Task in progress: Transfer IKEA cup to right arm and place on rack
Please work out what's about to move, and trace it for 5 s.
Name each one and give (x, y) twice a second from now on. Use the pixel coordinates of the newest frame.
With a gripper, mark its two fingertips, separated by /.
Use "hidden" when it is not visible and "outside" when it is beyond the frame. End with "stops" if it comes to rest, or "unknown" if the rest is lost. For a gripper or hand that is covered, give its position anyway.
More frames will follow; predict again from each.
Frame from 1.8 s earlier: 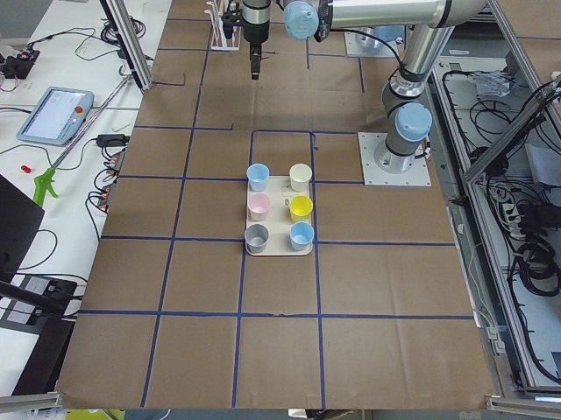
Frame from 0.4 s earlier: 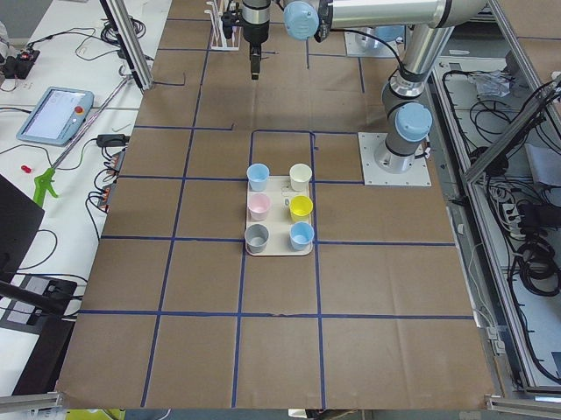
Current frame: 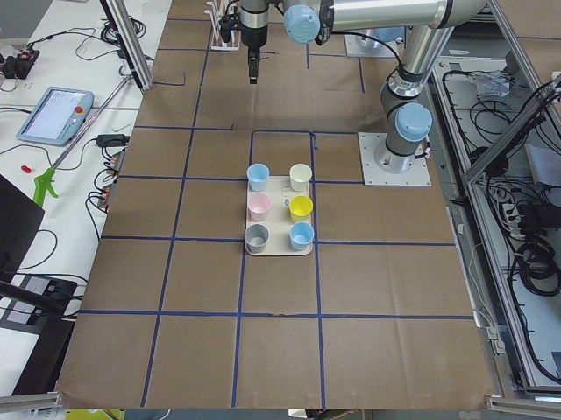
light blue cup: (258, 177) (258, 177) (258, 177) (258, 177) (258, 177) (258, 177) (258, 178) (257, 177) (248, 162) (231, 132) (215, 97)
robot's left gripper: (254, 85)/(254, 67) (250, 114)/(253, 94) (249, 130)/(254, 109) (251, 157)/(253, 136) (252, 171)/(254, 150) (258, 176)/(259, 156) (259, 177)/(260, 160) (258, 171)/(258, 169) (251, 159)/(251, 158) (233, 124)/(233, 123) (215, 77)/(216, 76)
robot's right gripper: outside outside outside outside outside outside outside outside outside/(253, 3) outside/(262, 10) outside/(264, 10)

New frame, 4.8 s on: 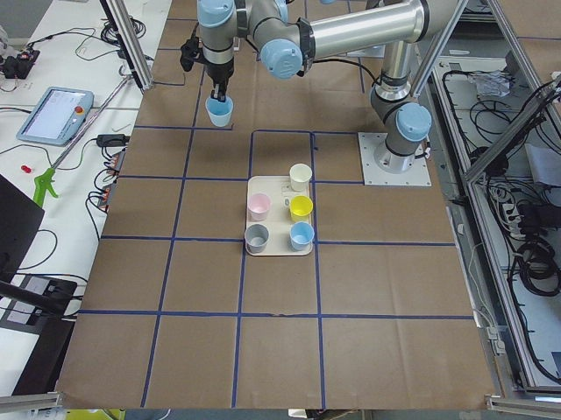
light blue cup: (219, 111) (210, 80) (201, 49) (219, 42) (234, 38) (240, 36) (246, 33) stops
robot's left gripper: (223, 101)/(223, 100) (208, 48)/(208, 47) (209, 38)/(209, 37) (227, 37)/(227, 37) (249, 34)/(250, 34) (258, 29)/(259, 29) stops
robot's right gripper: outside/(264, 10) outside/(262, 11) outside/(261, 12) outside/(258, 17) (247, 9)/(255, 29) (246, 12)/(256, 33) (246, 16)/(256, 36) (240, 15)/(251, 35) (237, 17)/(248, 37) stops

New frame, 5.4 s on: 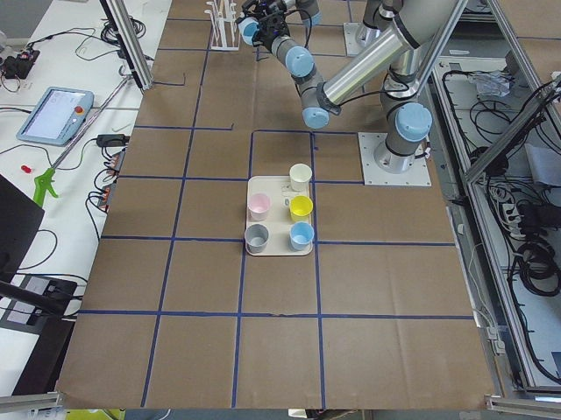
light blue cup: (249, 31) (249, 31) (250, 31) (246, 27) (236, 17) (225, 6) hidden hidden hidden (206, 1) (208, 3)
robot's left gripper: (259, 27)/(260, 27) (256, 28)/(261, 26) (250, 32)/(262, 25) (236, 48)/(255, 34) (226, 59)/(246, 43) (197, 71)/(211, 50) (186, 66)/(192, 45) (231, 69)/(232, 49) (257, 75)/(256, 57) (279, 103)/(277, 83) (297, 139)/(296, 118)
robot's right gripper: (237, 23)/(247, 41) (237, 26)/(245, 39) (237, 26)/(244, 39) (237, 25)/(243, 38) (226, 13)/(233, 27) outside/(220, 6) outside outside outside outside outside

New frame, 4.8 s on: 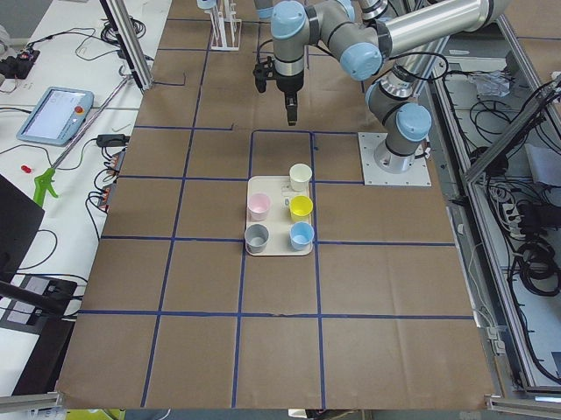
light blue cup: (207, 2) (209, 5) (211, 7) (211, 10) (211, 15) (210, 19) stops
cream cup: (300, 177) (300, 177) (300, 177) (300, 177) (300, 178) (300, 179) (291, 177) (256, 136) (221, 95) (201, 62) (212, 47)
robot's left gripper: (292, 124)/(290, 103) (299, 150)/(297, 129) (296, 167)/(295, 147) (298, 174)/(297, 155) (299, 175)/(298, 159) (301, 171)/(301, 170) (292, 166)/(292, 166) (263, 138)/(263, 138) (218, 91)/(218, 90) (204, 44)/(204, 44) (218, 32)/(219, 32)
robot's right gripper: outside outside (199, 3)/outside (199, 3)/outside (199, 3)/outside outside outside outside outside outside outside/(239, 1)

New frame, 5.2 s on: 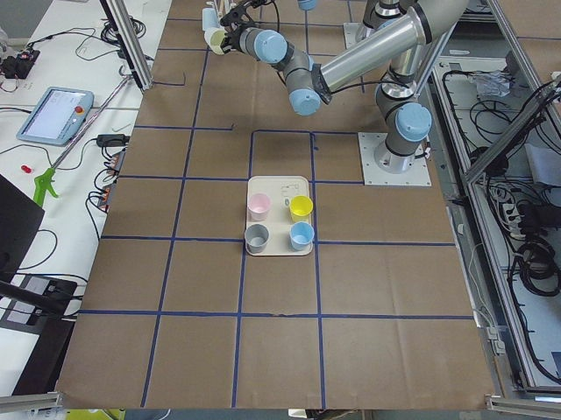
cream cup: (216, 39) (227, 41) (232, 34) (236, 26) stops
robot's left gripper: (227, 35)/(227, 34) (239, 38)/(239, 38) (243, 28)/(244, 27) (247, 24)/(247, 23) (247, 24)/(248, 23) (247, 24)/(248, 23) (247, 24)/(248, 23) (247, 24)/(248, 23) (247, 23)/(248, 23) (247, 23)/(248, 22) (243, 26)/(251, 19)
robot's right gripper: outside/(239, 3) outside/(240, 12) outside/(244, 21) (233, 0)/(245, 23) (235, 7)/(247, 29) (233, 13)/(246, 34) (228, 15)/(242, 35) (226, 17)/(239, 37) (225, 18)/(237, 37) stops

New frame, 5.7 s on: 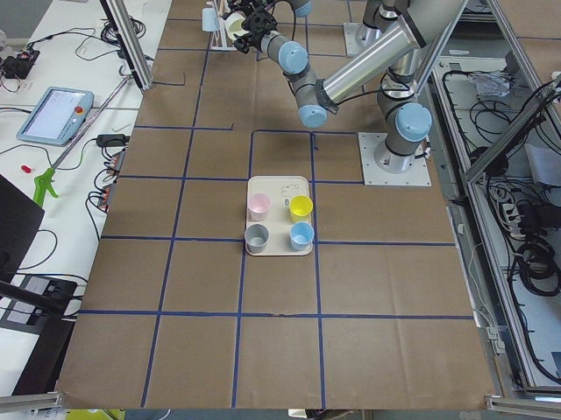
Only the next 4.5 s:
cream cup: (236, 25) hidden hidden hidden hidden hidden hidden hidden hidden (213, 1)
robot's left gripper: (236, 35)/(254, 17) (229, 44)/(245, 24) (217, 53)/(228, 29) (218, 56)/(219, 32) (248, 65)/(246, 45) (262, 74)/(260, 55) stops
robot's right gripper: (224, 20)/(233, 34) (213, 6)/(222, 21) outside outside outside outside outside outside outside outside

